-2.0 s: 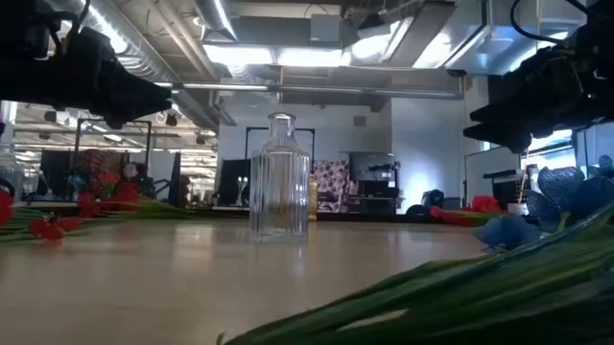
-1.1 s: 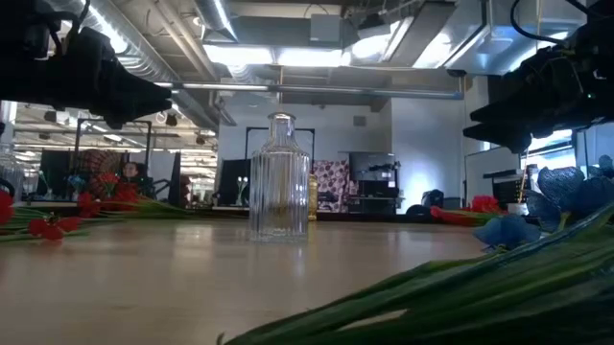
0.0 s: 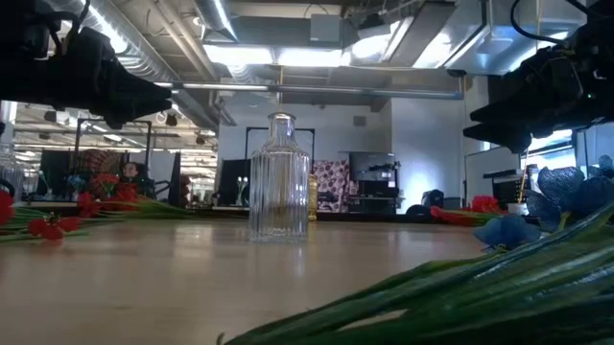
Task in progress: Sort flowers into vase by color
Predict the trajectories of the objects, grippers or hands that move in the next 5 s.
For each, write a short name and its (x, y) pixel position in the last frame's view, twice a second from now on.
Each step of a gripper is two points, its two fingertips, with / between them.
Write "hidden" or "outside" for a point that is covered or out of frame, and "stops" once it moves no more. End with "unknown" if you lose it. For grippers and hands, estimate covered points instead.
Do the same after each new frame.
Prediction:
red flower bunch: (472, 213) (472, 213) (472, 213) (472, 213) (472, 213) (472, 213) (461, 214) (432, 186) (394, 56) (414, 13) (438, 11)
robot's left gripper: (172, 105)/(171, 95) (172, 104)/(171, 95) (172, 104)/(171, 95) (172, 104)/(171, 95) (172, 104)/(171, 95) (171, 105)/(171, 95) (171, 105)/(171, 96) (171, 105)/(171, 95) (171, 105)/(171, 95) (170, 100)/(172, 96) (153, 42)/(148, 20)
robot's right gripper: (469, 123)/(463, 139) (467, 124)/(463, 139) (460, 117)/(465, 144) (445, 113)/(462, 134) (450, 206)/(480, 211) (480, 207)/(511, 206) (466, 233)/(492, 233) (432, 187)/(435, 187) (391, 72)/(392, 73) outside outside

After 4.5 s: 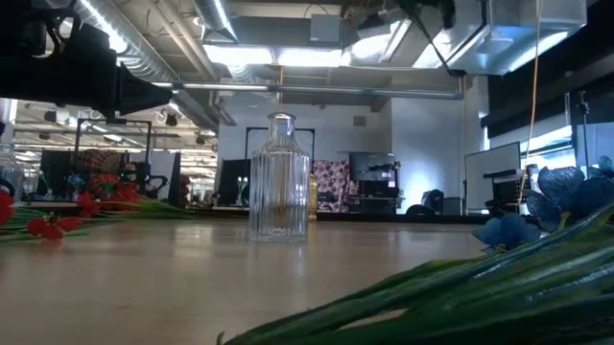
red flower bunch: (414, 13) (438, 11) (461, 8) (495, 12) (566, 19) (593, 20) (585, 22) (585, 22) (569, 18) (591, 20) (592, 26)
robot's left gripper: (170, 100)/(172, 96) (153, 42)/(148, 20) outside outside outside outside outside outside outside outside (309, 17)/(326, 0)
robot's right gripper: outside outside outside outside outside outside (560, 6)/(559, 6) (560, 16)/(559, 18) (578, 31)/(568, 41) outside outside

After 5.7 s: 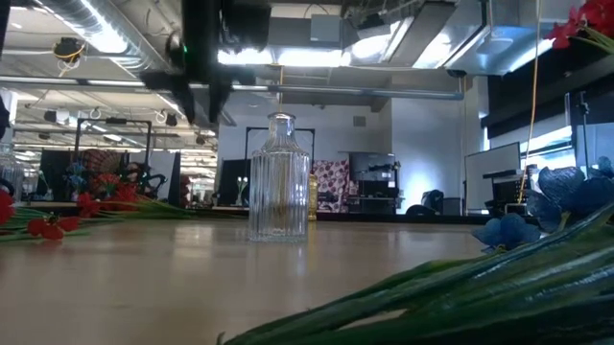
red flower bunch: (130, 204) (130, 204) (131, 204) (132, 206) (143, 203) (183, 143) (250, 53) (320, 28) (380, 7) (393, 6) (383, 10)
robot's left gripper: (193, 128)/(211, 125) (175, 180)/(188, 175) (166, 207)/(173, 200) (156, 221)/(164, 215) (166, 217)/(167, 217) (206, 163)/(207, 162) outside outside outside outside outside

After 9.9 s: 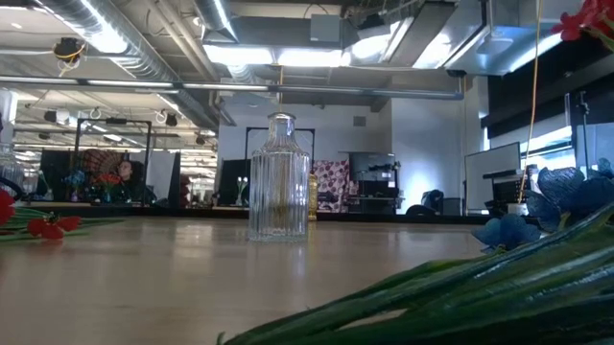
red flower bunch: (592, 24) (593, 26) (595, 29) (583, 34) (584, 38) (584, 42) (584, 47) (584, 47) (590, 50) (599, 55) (595, 32)
red flower bunch: hidden (597, 14) (585, 34) (587, 40) (585, 35) (583, 30) stops
robot's right gripper: outside outside outside (606, 8)/(589, 22) outside outside outside outside outside outside outside

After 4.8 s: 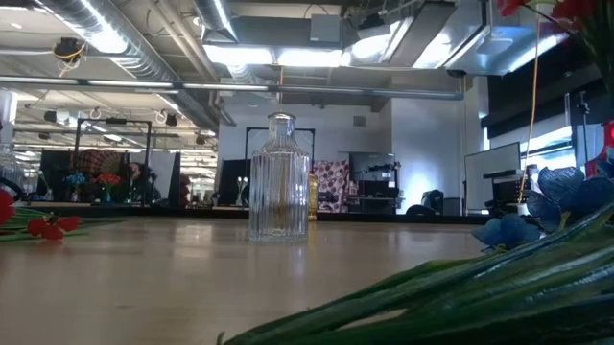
red flower bunch: (33, 221) (33, 221) (33, 221) (47, 213) (62, 204) (77, 196) (226, 64) (259, 18) (304, 15) (345, 14) (356, 14)
yellow flower: hidden hidden hidden hidden hidden hidden (56, 217) (68, 217) stops
robot's left gripper: outside (264, 3)/(264, 1) (109, 124)/(123, 122) (73, 207)/(92, 210) (60, 229)/(80, 232) (138, 188)/(140, 188) (247, 16)/(248, 15) outside outside outside outside
robot's right gripper: outside (584, 6)/(586, 29) outside/(574, 11) outside/(578, 8) outside/(578, 8) outside/(578, 4) outside outside outside outside/(361, 3) outside

